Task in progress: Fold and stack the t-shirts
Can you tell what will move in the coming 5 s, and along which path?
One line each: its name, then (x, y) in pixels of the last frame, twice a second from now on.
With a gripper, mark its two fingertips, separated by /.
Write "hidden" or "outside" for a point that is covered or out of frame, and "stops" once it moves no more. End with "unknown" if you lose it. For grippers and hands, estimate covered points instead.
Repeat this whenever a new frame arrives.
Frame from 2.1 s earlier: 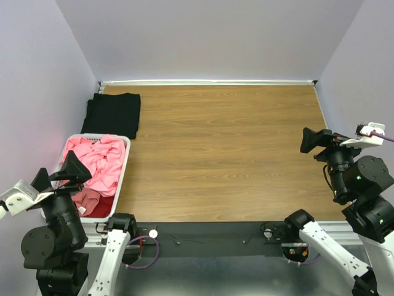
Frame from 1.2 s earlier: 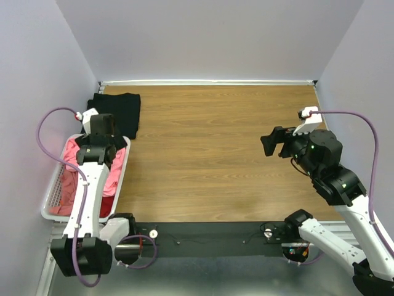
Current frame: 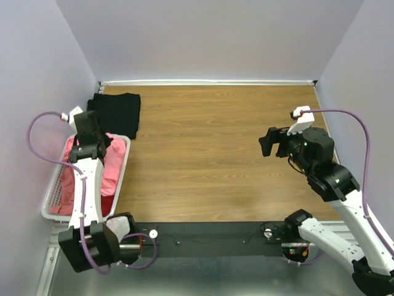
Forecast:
pink t-shirt: (98, 162) (221, 101) (243, 158) (244, 168) (245, 167) (246, 162) (248, 153) (248, 153) (248, 151) (249, 148) (249, 144)
robot's left gripper: (104, 140)/(104, 140) (202, 75)/(202, 75) (201, 128)/(221, 129) (194, 168)/(210, 169) (191, 175)/(206, 174) (189, 173)/(205, 171) (182, 170)/(197, 167) (169, 159)/(185, 156) stops
robot's right gripper: (261, 138)/(283, 134) (269, 130)/(292, 129) (279, 130)/(303, 130) (256, 152)/(274, 155) (261, 171)/(273, 176) (260, 145)/(271, 151) (242, 131)/(259, 135) (225, 196)/(244, 197) (223, 198)/(238, 202) (228, 202)/(233, 203) (230, 176)/(230, 176)

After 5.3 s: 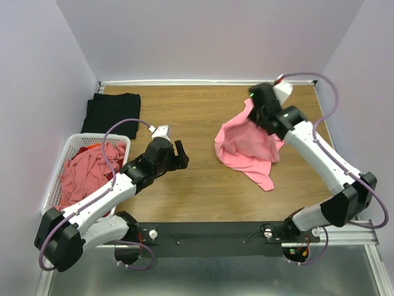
pink t-shirt: (249, 142) (256, 139) (263, 136) (262, 133) (251, 134) stops
robot's left gripper: (173, 160)/(188, 159) (216, 159)/(231, 160) (240, 165)/(254, 167) (234, 162)/(234, 162) (189, 142)/(192, 143) (175, 151)/(186, 150) (182, 170)/(191, 166) (185, 171)/(193, 167) (186, 169)/(194, 166) (187, 168)/(194, 166) (189, 167)/(189, 167)
robot's right gripper: (255, 116)/(255, 116) (299, 99)/(299, 99) (296, 102)/(296, 102) (298, 107)/(298, 107) (308, 106)/(308, 106) (302, 108)/(302, 108) (298, 112)/(298, 112) stops

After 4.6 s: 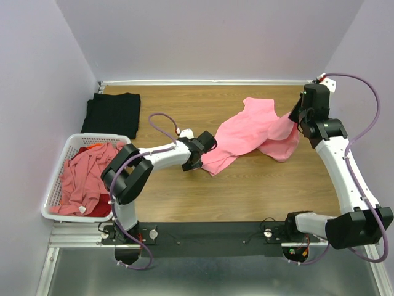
pink t-shirt: (251, 134) (250, 135) (230, 111) (221, 109) (219, 121) (221, 150) (220, 140) (220, 135) (219, 136) (218, 137) (218, 139)
robot's left gripper: (187, 168)/(193, 166) (186, 167)/(186, 167) (145, 100)/(145, 100) (97, 57)/(97, 57) (92, 50)/(92, 50) (161, 89)/(161, 89) (162, 90)/(162, 90) (160, 90)/(160, 90) (158, 95)/(158, 95) (155, 93)/(155, 93) (155, 107)/(155, 107)
robot's right gripper: (296, 112)/(296, 112) (294, 110)/(294, 110) (297, 94)/(297, 94) (341, 55)/(341, 55) (372, 50)/(372, 50) (293, 79)/(293, 79) (275, 96)/(275, 96) (277, 92)/(277, 92) (279, 97)/(279, 97) (279, 106)/(279, 106) (277, 119)/(277, 119)

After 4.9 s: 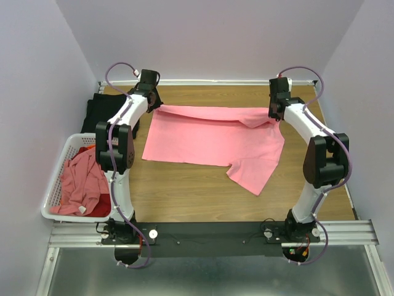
pink t-shirt: (218, 139) (218, 140) (218, 140) (221, 145) (225, 151) (227, 154) stops
robot's left gripper: (155, 106)/(155, 106) (154, 117)/(154, 117) (142, 121)/(156, 116) (145, 144)/(152, 142) (149, 155)/(155, 153) (148, 165)/(160, 159) (151, 120)/(160, 117) (160, 114)/(165, 113) (160, 121)/(166, 119) (159, 120)/(165, 117) (161, 123)/(166, 121)
robot's right gripper: (278, 115)/(278, 115) (271, 131)/(271, 131) (263, 131)/(277, 134) (265, 152)/(271, 154) (280, 167)/(285, 171) (294, 151)/(299, 157) (287, 117)/(292, 121) (282, 113)/(286, 116) (281, 114)/(285, 117) (279, 116)/(283, 119) (279, 118)/(282, 120)

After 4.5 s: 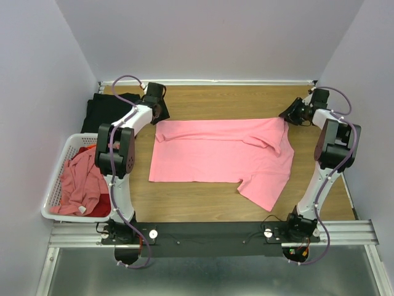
robot's left gripper: (159, 120)/(165, 117) (161, 123)/(166, 121) (160, 122)/(165, 121) (157, 117)/(168, 113) (151, 124)/(166, 119) (155, 135)/(163, 132) (159, 138)/(164, 136) (162, 136)/(165, 135) (163, 136)/(163, 136) (158, 136)/(158, 136) (156, 136)/(156, 136)
robot's right gripper: (279, 116)/(283, 119) (279, 118)/(282, 120) (291, 120)/(291, 120) (289, 119)/(293, 123) (269, 116)/(280, 122) (267, 142)/(278, 147) (268, 141)/(279, 146) (269, 141)/(279, 146) (269, 143)/(280, 148) (263, 144)/(272, 146) (256, 145)/(265, 144)

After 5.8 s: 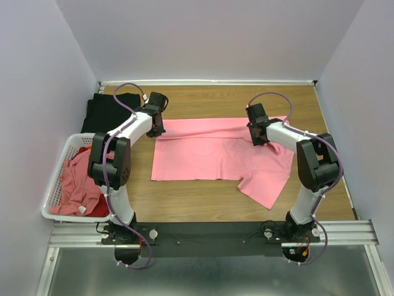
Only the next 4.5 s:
robot's left gripper: (156, 135)/(156, 135) (156, 135)/(156, 135) (156, 134)/(156, 134) (155, 136)/(155, 136) (153, 136)/(153, 136) (150, 146)/(155, 145) (153, 132)/(166, 130) (160, 137)/(172, 135) stops
robot's right gripper: (258, 143)/(263, 141) (261, 143)/(261, 143) (260, 140)/(260, 140) (261, 141)/(261, 141) (263, 141)/(263, 141) (256, 147)/(263, 145) (274, 143)/(286, 148) (270, 149)/(278, 155) (272, 150)/(279, 154) (272, 152)/(275, 154)

